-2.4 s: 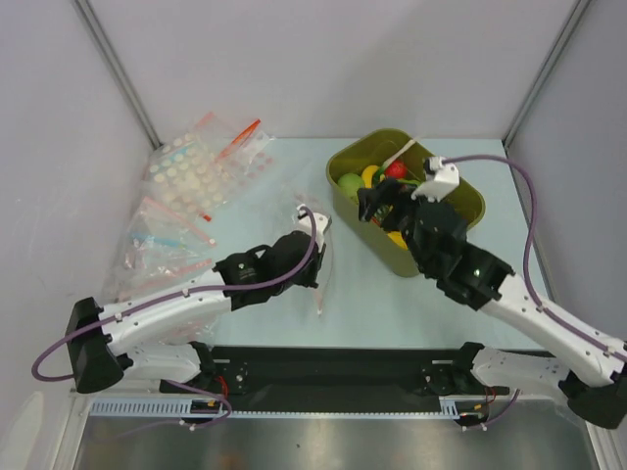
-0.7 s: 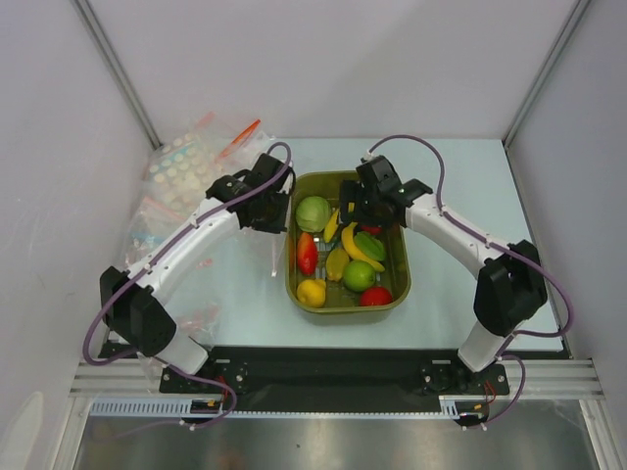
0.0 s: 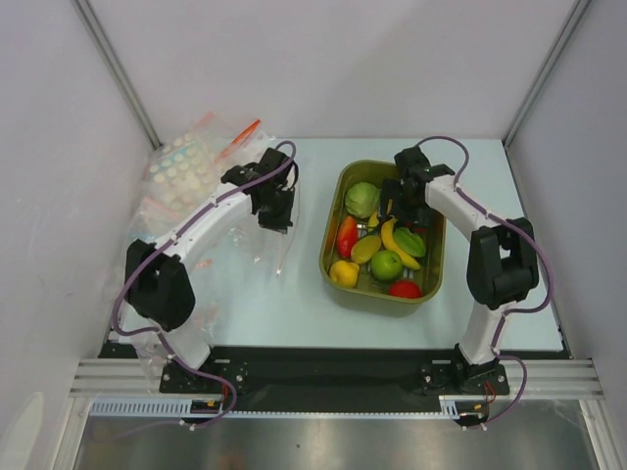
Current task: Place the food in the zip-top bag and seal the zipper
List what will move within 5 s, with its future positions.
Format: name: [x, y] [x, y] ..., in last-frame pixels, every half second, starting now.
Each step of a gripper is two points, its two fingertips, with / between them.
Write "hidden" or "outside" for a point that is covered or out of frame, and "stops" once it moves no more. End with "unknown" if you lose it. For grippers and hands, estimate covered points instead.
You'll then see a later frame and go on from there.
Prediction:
clear zip-top bag: [261, 223] [265, 224] [265, 229] [262, 231] [261, 233] [261, 233] [261, 233] [262, 233] [266, 236] [269, 238] [272, 239]
yellow pear: [344, 274] [343, 275] [344, 276] [342, 262] [338, 274] [341, 279] [344, 273] [335, 244] [318, 229] [308, 223] [313, 224]
robot's left gripper: [285, 232]/[285, 232] [296, 232]/[296, 232] [292, 240]/[292, 240] [288, 240]/[288, 240] [287, 244]/[287, 244] [287, 242]/[287, 242] [287, 242]/[287, 242] [288, 242]/[288, 242] [295, 243]/[295, 243] [299, 245]/[299, 245] [294, 242]/[294, 242]
robot's right gripper: [382, 222]/[410, 228] [362, 232]/[390, 232] [329, 277]/[352, 272] [339, 278]/[355, 277] [329, 223]/[348, 220] [332, 269]/[356, 262] [326, 272]/[347, 268] [322, 228]/[344, 224] [305, 219]/[322, 217] [298, 208]/[309, 209] [294, 208]/[306, 213]

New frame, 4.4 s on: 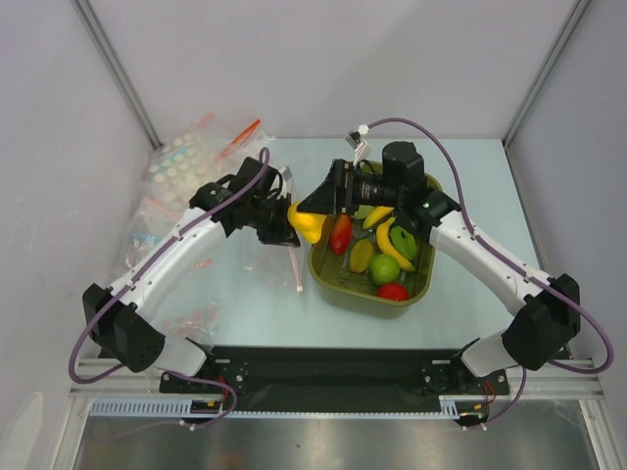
clear zip-top bag: [268, 238] [271, 239] [274, 240] [286, 248] [296, 255] [292, 252] [285, 245] [282, 237] [291, 218] [282, 210] [274, 210]
yellow pear: [307, 222] [312, 224] [317, 225] [312, 207] [310, 195] [310, 209] [306, 218] [296, 232] [285, 243] [278, 234] [267, 233]
robot's left gripper: [299, 245]/[299, 245] [294, 244]/[294, 244] [301, 239]/[301, 239] [314, 246]/[314, 246] [320, 246]/[320, 246] [309, 230]/[309, 230] [310, 216]/[310, 216] [304, 212]/[304, 212] [294, 210]/[294, 210] [281, 195]/[281, 195] [279, 195]/[279, 195]
robot's right gripper: [298, 208]/[310, 208] [294, 207]/[306, 211] [310, 209]/[323, 215] [316, 177]/[327, 180] [307, 186]/[320, 181] [310, 207]/[325, 200] [302, 229]/[318, 220] [304, 218]/[323, 208] [352, 179]/[368, 181] [391, 194]/[412, 204] [403, 201]/[424, 213]

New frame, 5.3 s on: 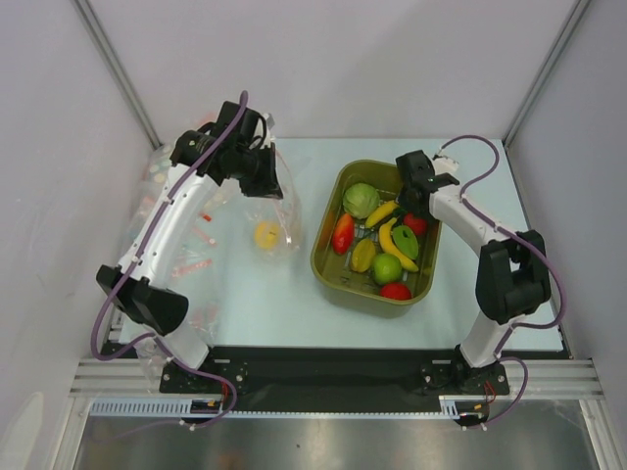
clear zip-top bag: [274, 211] [272, 215] [269, 218] [276, 222] [280, 223] [284, 224] [290, 225] [293, 227] [297, 227] [299, 226] [299, 221]
yellow pear: [267, 235] [265, 233] [261, 232] [265, 229] [266, 229] [269, 229] [279, 230] [277, 232] stops
green onion: [402, 210] [406, 207] [397, 202] [372, 197] [349, 197] [333, 203] [326, 204] [330, 208] [331, 219] stops
robot's left gripper: [281, 196]/[281, 196] [279, 196]/[279, 196] [268, 196]/[268, 196] [295, 208]/[295, 208] [302, 213]/[302, 213] [303, 210]/[303, 210] [302, 214]/[302, 214] [311, 220]/[311, 220] [320, 218]/[320, 218] [321, 218]/[321, 218] [317, 215]/[317, 215]
robot's right gripper: [410, 203]/[428, 214] [421, 194]/[421, 194] [409, 176]/[409, 176] [383, 172]/[383, 172] [357, 172]/[357, 172] [331, 181]/[331, 181] [326, 183]/[326, 183] [324, 180]/[324, 180] [320, 188]/[320, 188] [316, 191]/[331, 194] [343, 176]/[355, 179]

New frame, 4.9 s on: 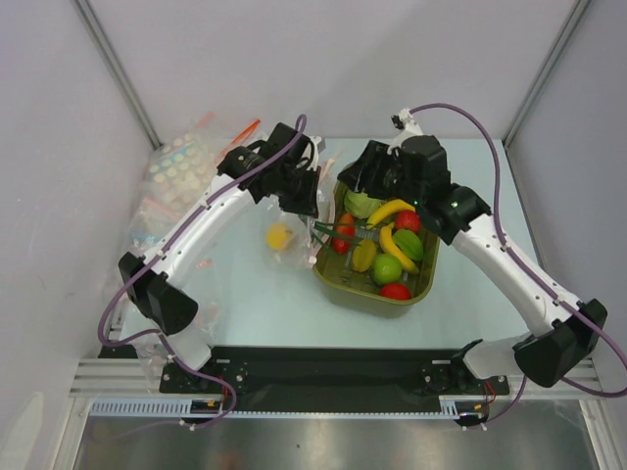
clear zip-top bag: [299, 221] [299, 217] [291, 215] [271, 209] [267, 215] [269, 207] [302, 213] [294, 209] [259, 189] [262, 202] [263, 204]
yellow pear: [279, 236] [281, 236] [280, 233] [250, 242] [245, 246] [246, 234] [289, 242] [279, 241] [235, 208] [236, 228] [236, 229]
green onion: [330, 219] [328, 215] [310, 204] [280, 208] [265, 227] [264, 225] [305, 223] [296, 223] [253, 202] [254, 224] [255, 225]
robot's left gripper: [317, 216]/[317, 216] [315, 213]/[315, 213] [294, 207]/[294, 207] [248, 206]/[248, 206] [262, 209]/[262, 209] [255, 194]/[255, 194] [270, 200]/[270, 200] [265, 190]/[265, 190] [238, 178]/[238, 178] [252, 186]/[252, 186] [258, 190]/[258, 190]
robot's right gripper: [340, 176]/[355, 179] [320, 208]/[332, 210] [302, 191]/[302, 191] [319, 199]/[319, 199] [299, 206]/[299, 206] [306, 205]/[312, 205] [349, 188]/[374, 194] [343, 185]/[368, 191] [320, 179]/[340, 181] [356, 180]/[383, 191] [356, 192]/[383, 204]

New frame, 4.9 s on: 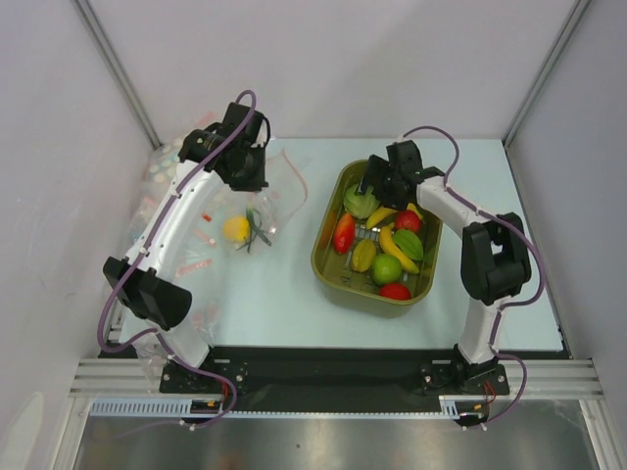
clear zip-top bag: [263, 204] [263, 205] [264, 206] [265, 207] [268, 208] [270, 209] [271, 213] [269, 215] stops
yellow pear: [236, 229] [236, 229] [237, 229] [238, 228] [245, 230] [246, 233] [248, 239] stops
green onion: [255, 225] [254, 226] [254, 227] [255, 227] [262, 231] [263, 231] [263, 241] [259, 244] [256, 247] stops
pale green cabbage: [362, 201] [360, 198] [357, 182] [308, 177] [288, 187] [285, 204] [273, 233] stops
red-orange mango: [344, 233] [342, 232] [340, 232] [340, 232] [340, 232] [340, 232] [340, 232] [340, 232] [341, 229] [346, 220] [343, 187]
yellow-green starfruit: [363, 256] [361, 252] [360, 250] [360, 250] [360, 250] [360, 250] [360, 250] [360, 250] [354, 258] [349, 266] [349, 266]
robot's right gripper: [358, 193]/[385, 204] [360, 194]/[370, 198] [365, 179]/[371, 181] [317, 171]/[322, 172] [294, 184]/[299, 185] [283, 189]/[305, 191] [335, 159]/[357, 164] [341, 218]/[363, 225] [335, 234]/[356, 240] [337, 233]/[353, 238] [339, 200]/[355, 205]

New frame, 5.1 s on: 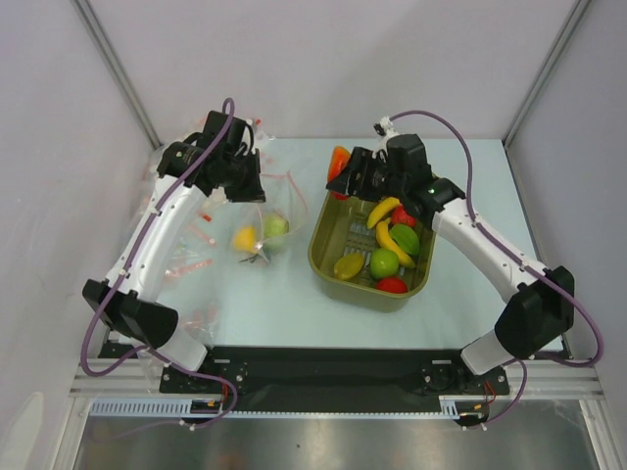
clear zip-top bag: [268, 217] [271, 217] [273, 217] [275, 218] [276, 217] [281, 217] [282, 219] [280, 228] [280, 228] [280, 227] [280, 217]
yellow pear: [245, 239] [248, 242] [251, 244] [251, 245] [252, 245] [258, 245] [259, 245] [259, 243] [257, 243] [257, 242] [257, 248]
green onion: [256, 249] [261, 250] [265, 251] [265, 251] [266, 252] stops
pale green cabbage: [273, 231] [276, 231] [276, 231] [276, 231] [277, 231] [287, 233] stops
red-orange mango: [339, 172] [298, 183] [286, 213] [286, 234] [287, 237] [291, 241] [291, 242] [292, 250] [289, 249] stops
green apple: [383, 263] [383, 263] [383, 263] [383, 263] [383, 263] [383, 263] [384, 263] [380, 254] [338, 185] [296, 177] [292, 220]
robot's left gripper: [264, 199]/[264, 199] [266, 197]/[266, 197] [268, 196]/[268, 196] [268, 196]/[268, 196] [267, 193]/[267, 193] [268, 188]/[269, 188] [272, 188]/[272, 188] [271, 202]/[271, 202] [269, 200]/[269, 200] [272, 197]/[272, 197] [269, 177]/[269, 177]
robot's right gripper: [328, 187]/[344, 190] [289, 201]/[303, 201] [275, 208]/[299, 206] [309, 199]/[337, 190] [363, 197]/[390, 201] [371, 238]/[401, 239] [369, 266]/[400, 265] [368, 261]/[390, 260] [331, 195]/[349, 190] [290, 197]/[305, 189] [284, 207]/[306, 194]

